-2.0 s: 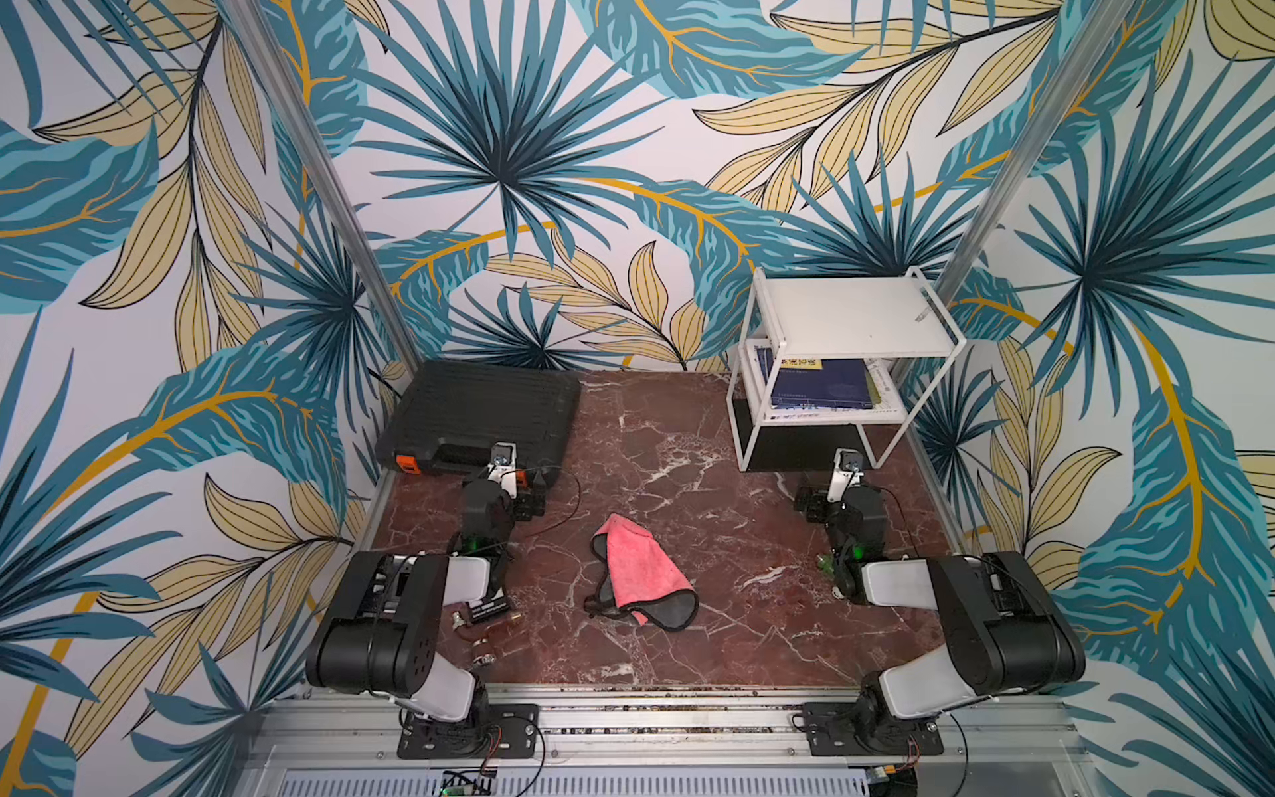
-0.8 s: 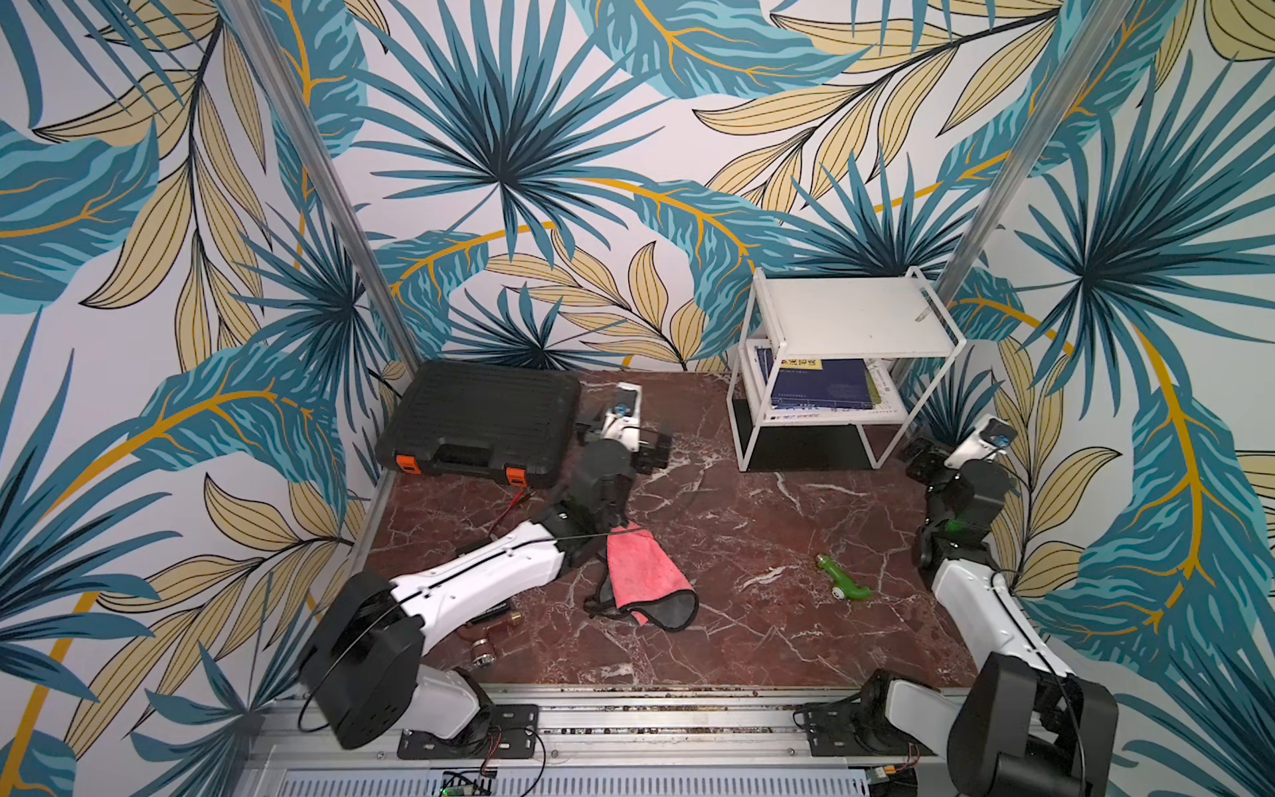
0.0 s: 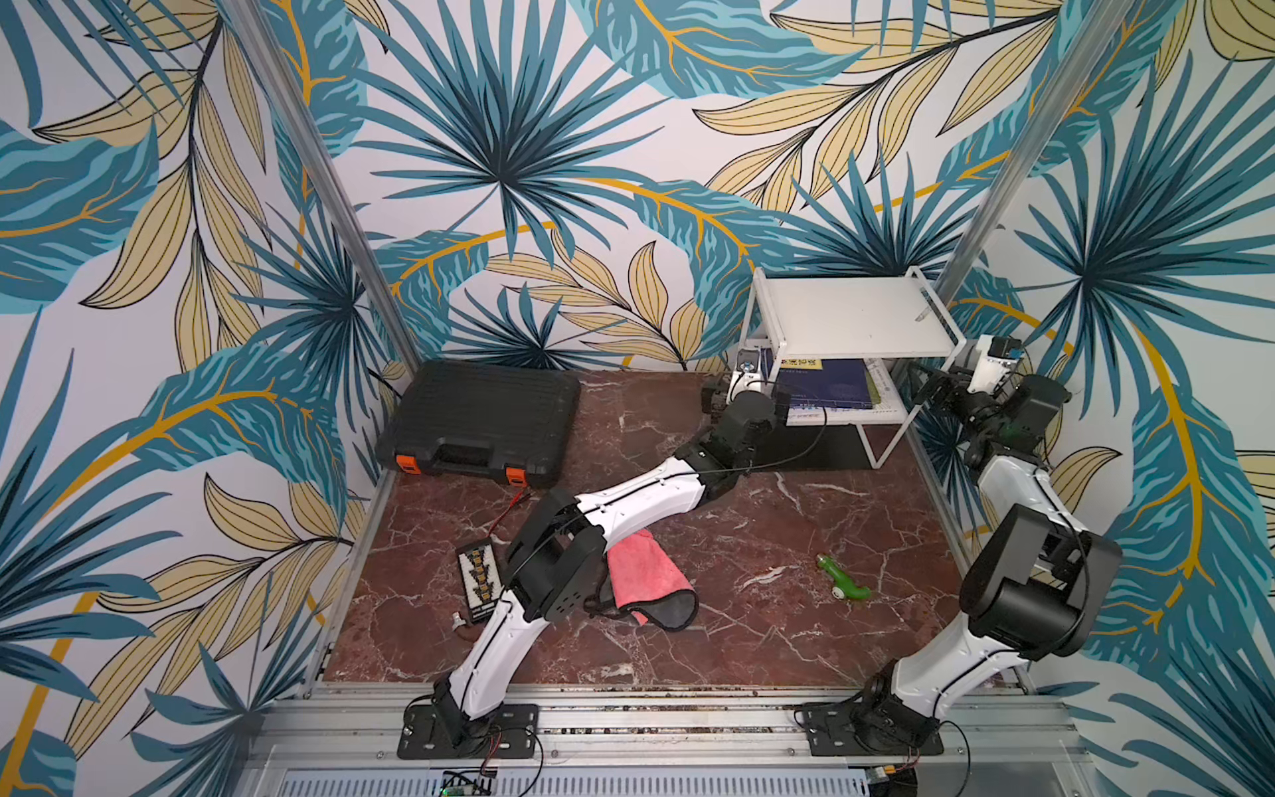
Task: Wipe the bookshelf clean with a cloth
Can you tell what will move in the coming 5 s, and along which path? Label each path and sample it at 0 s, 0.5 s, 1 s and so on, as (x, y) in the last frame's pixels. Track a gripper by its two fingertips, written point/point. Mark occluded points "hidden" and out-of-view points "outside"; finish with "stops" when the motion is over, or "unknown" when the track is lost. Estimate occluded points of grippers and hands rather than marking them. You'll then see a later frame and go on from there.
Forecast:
white bookshelf: (837, 365) (835, 365) (811, 375) (807, 375) (775, 383) (682, 405) (674, 406) (673, 405) (668, 401) (675, 399) (679, 397)
pink and grey cloth: (641, 574) (641, 574) (641, 574) (641, 574) (641, 574) (641, 574) (641, 574) (641, 572) (640, 569) (622, 506) (618, 487)
robot's left gripper: (725, 377)/(777, 382) (742, 392)/(760, 396) (677, 388)/(704, 394) (709, 359)/(737, 375) (695, 382)/(700, 384) (591, 438)/(596, 439) (559, 442)/(605, 449) (576, 427)/(613, 433) (582, 425)/(604, 429) (592, 424)/(601, 427) (595, 423)/(603, 426)
robot's right gripper: (909, 363)/(949, 366) (903, 375)/(913, 376) (863, 403)/(873, 404) (857, 408)/(866, 408) (839, 411)/(847, 410) (742, 425)/(748, 422) (738, 504)/(773, 491) (635, 587)/(663, 549) (636, 578)/(642, 569) (612, 488)/(614, 484) (604, 506)/(604, 503)

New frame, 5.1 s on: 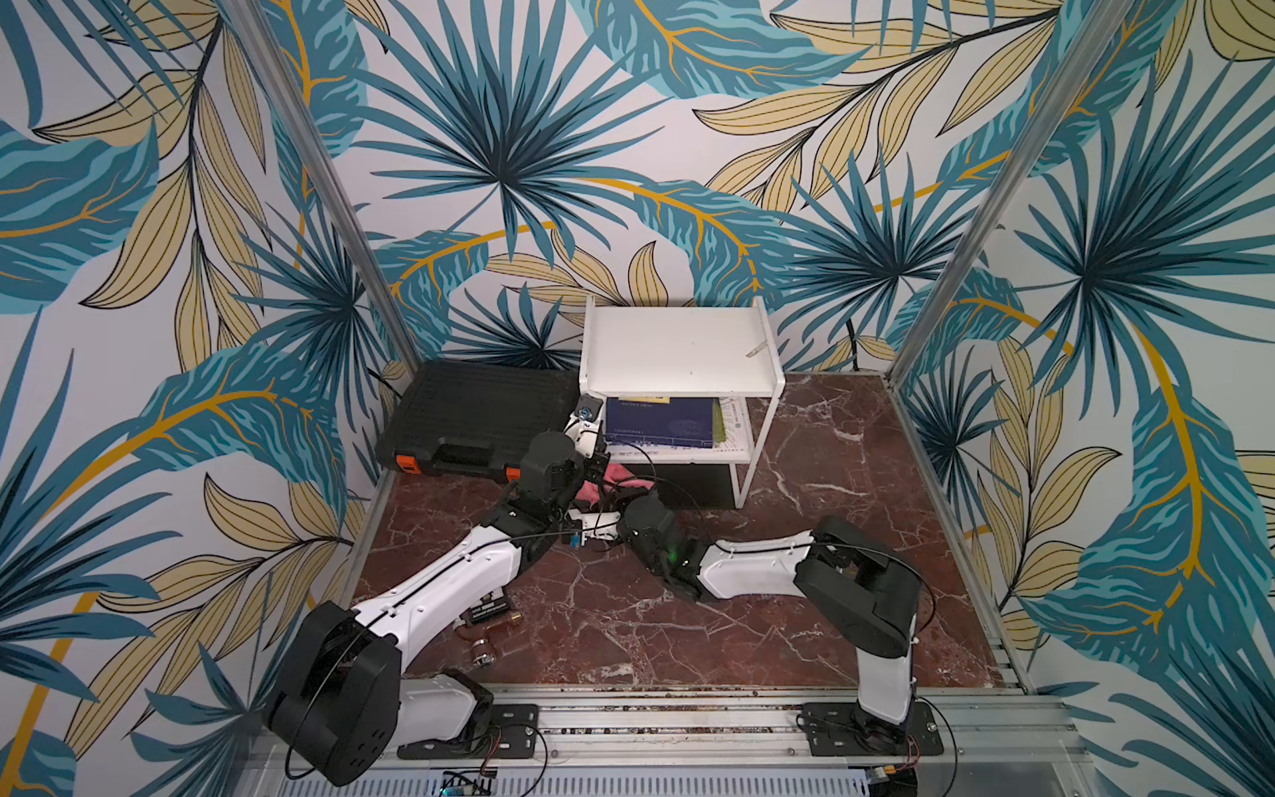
pink and grey cloth: (618, 486) (658, 482) (698, 479) (669, 483) (754, 479) (765, 495) (763, 426) (749, 438) (723, 476) (722, 475) (792, 461)
robot's right gripper: (600, 487)/(601, 483) (684, 490)/(684, 487) (694, 483)/(693, 479) (685, 501)/(685, 497) (772, 483)/(777, 482) (793, 483)/(796, 484) (749, 453)/(752, 455) (732, 436)/(735, 438) (723, 439)/(725, 441) (720, 438)/(722, 440) (804, 457)/(806, 459)

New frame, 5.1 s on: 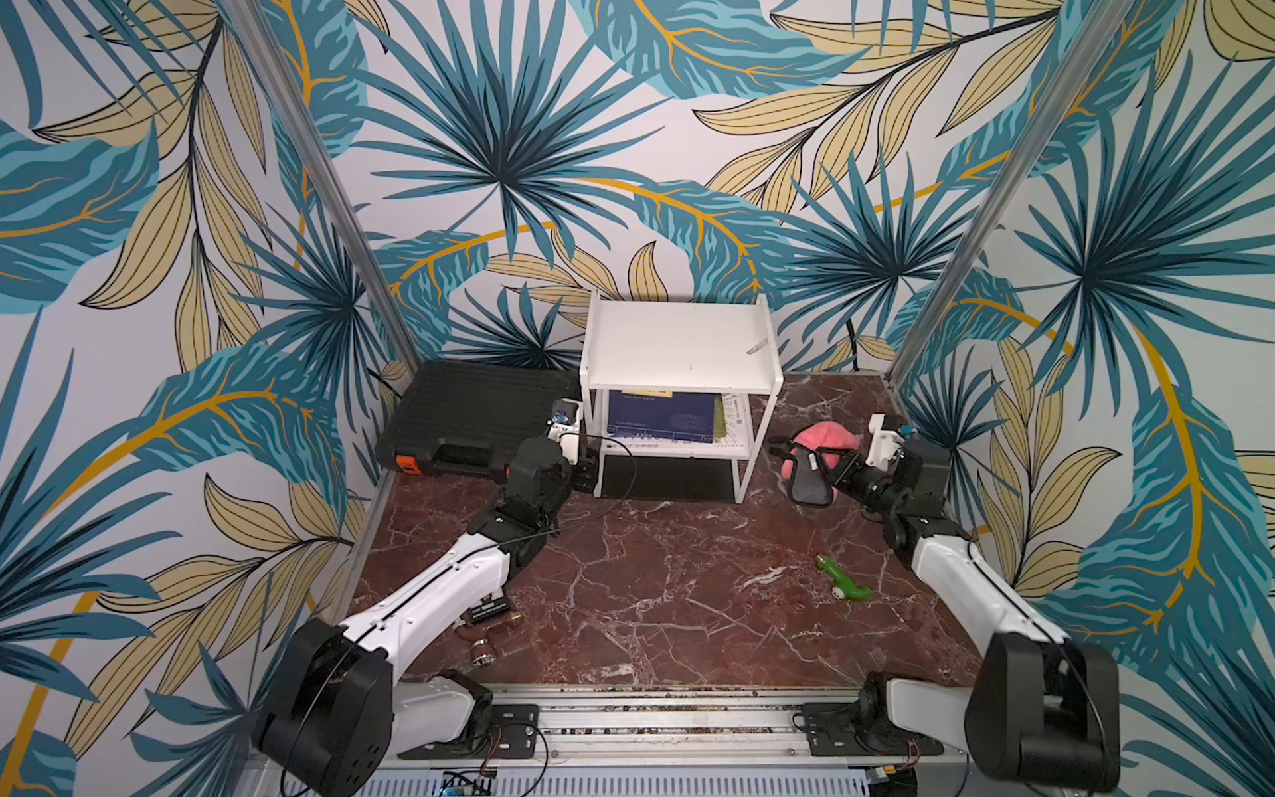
white bookshelf: (679, 391) (679, 391) (679, 391) (681, 391) (683, 391) (687, 391) (691, 391) (700, 393) (708, 395) stops
pink and grey cloth: (815, 456) (793, 474) (737, 466) (655, 459) (552, 444) (568, 432) (583, 424) (589, 429) (596, 435) (601, 424) (606, 387)
robot's left gripper: (571, 432)/(599, 439) (645, 453)/(681, 485) (777, 494)/(783, 506) (618, 511)/(620, 510) (589, 457)/(592, 456) (600, 448)/(602, 447) (606, 425)/(607, 425) (613, 400)/(614, 399) (647, 439)/(649, 438) (632, 463)/(634, 463) (598, 473)/(600, 472)
robot's right gripper: (817, 450)/(819, 452) (795, 469)/(796, 468) (766, 474)/(767, 471) (758, 457)/(787, 453) (755, 408)/(781, 405) (759, 407)/(776, 405) (758, 409)/(767, 408) (760, 411)/(769, 410) (780, 418)/(790, 418) stops

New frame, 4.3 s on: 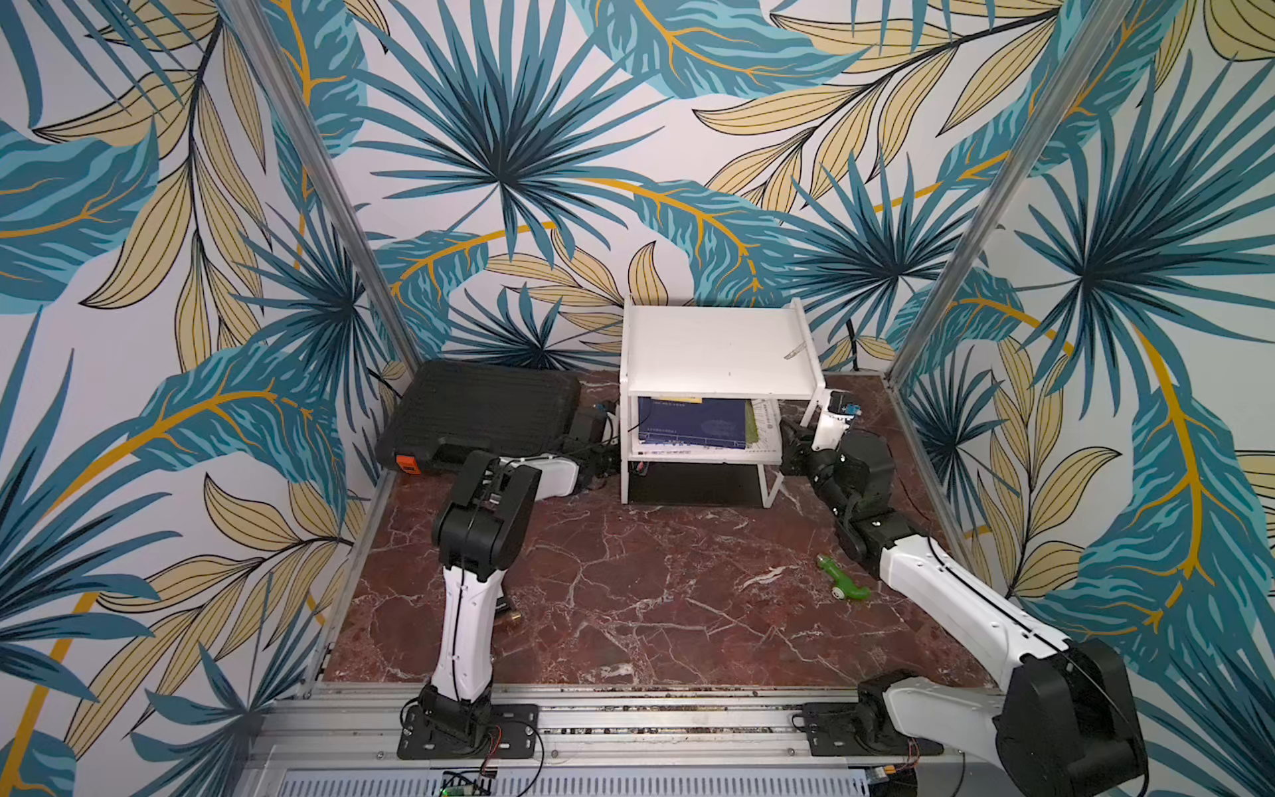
pink and grey cloth: (600, 438) (604, 402) (609, 365) (610, 351) (606, 371) (596, 417) (610, 413) (628, 470) (641, 466) (685, 494) (692, 503)
robot's left gripper: (642, 454)/(644, 454) (616, 459)/(618, 458) (603, 373)/(604, 372) (631, 365)/(633, 365) (613, 406)/(615, 406) (616, 419)/(617, 419) (612, 431)/(614, 432) (623, 497)/(625, 497) (613, 507)/(616, 507) (694, 505)/(695, 506) (701, 520)/(704, 526)
robot's right gripper: (784, 420)/(794, 421) (784, 419)/(794, 420) (784, 420)/(793, 420) (783, 420)/(793, 421) (783, 421)/(793, 421) (784, 423)/(794, 423) (785, 425)/(794, 425) (780, 424)/(789, 423) (776, 431)/(790, 430) (731, 493)/(758, 461) (704, 517)/(707, 481)

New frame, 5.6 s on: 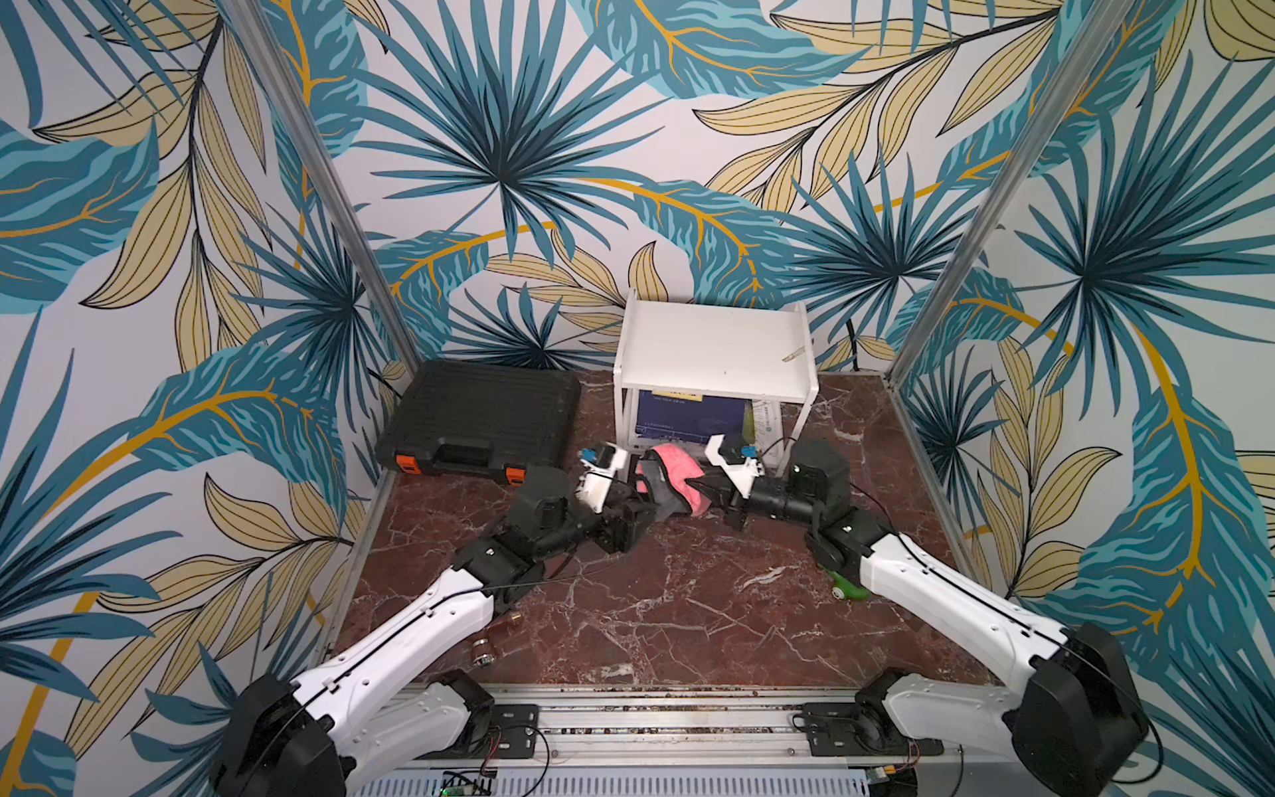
pink and grey cloth: (671, 480) (639, 456) (699, 465) (773, 467) (796, 447) (818, 413) (809, 405) (797, 424) (801, 415) (801, 397) (822, 444)
robot's left gripper: (634, 491)/(660, 508) (510, 486)/(556, 467) (567, 445)/(613, 437) (592, 411)/(632, 412) (605, 407)/(630, 412) (624, 407)/(633, 409) stops
robot's right gripper: (685, 478)/(686, 476) (689, 448)/(691, 446) (685, 465)/(686, 464) (815, 433)/(818, 433) (802, 450)/(804, 450) (836, 426)/(837, 427) (800, 438)/(801, 439) (803, 412)/(804, 412) (812, 348)/(813, 349) (798, 356)/(799, 357) (810, 433)/(811, 434)

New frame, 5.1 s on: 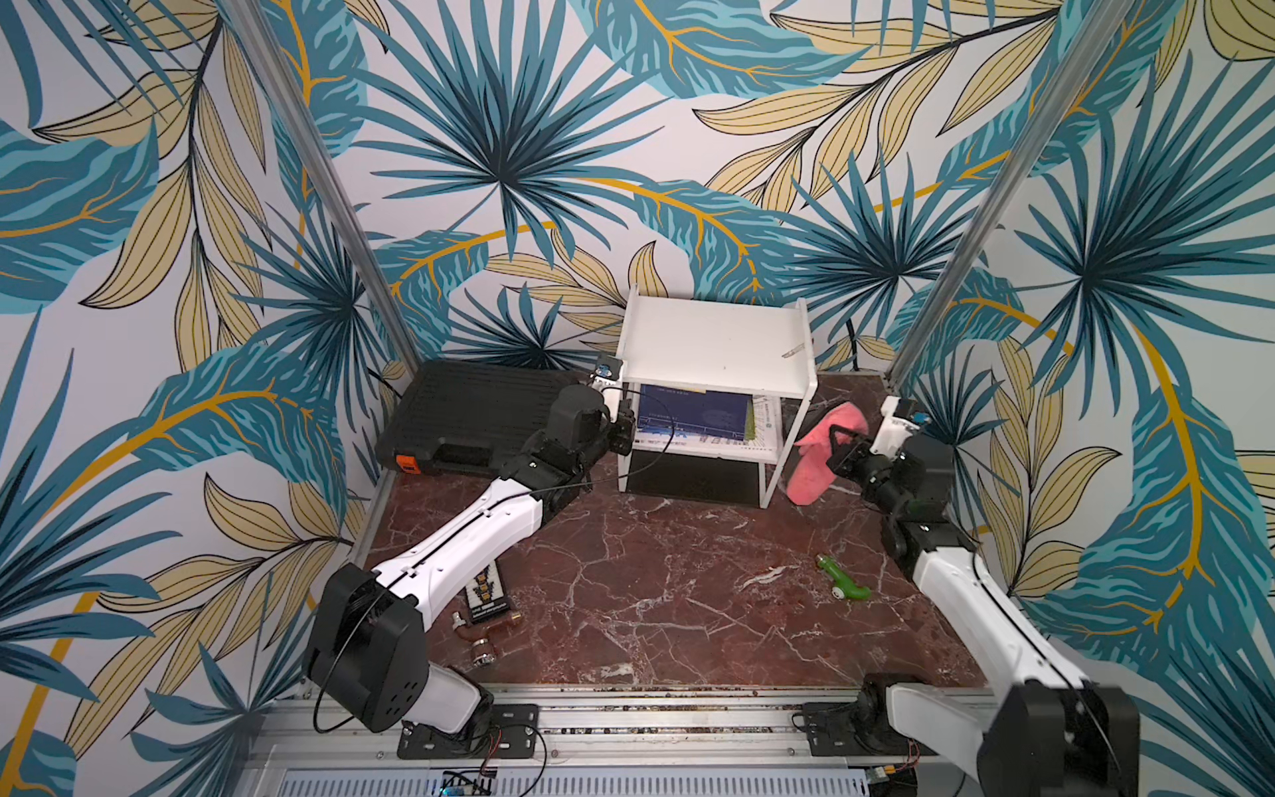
pink and grey cloth: (825, 450) (808, 442) (788, 474) (793, 377) (787, 337) (796, 334) (809, 318) (837, 340) (817, 333) (813, 342) (797, 402)
robot's right gripper: (828, 428)/(830, 428) (808, 410)/(809, 409) (801, 437)/(802, 437) (804, 339)/(806, 338) (784, 301)/(786, 301) (780, 304)/(782, 304) (837, 282)/(839, 283) (812, 311)/(813, 311) (806, 317)/(808, 317) (813, 347)/(815, 346) (753, 384)/(754, 382)

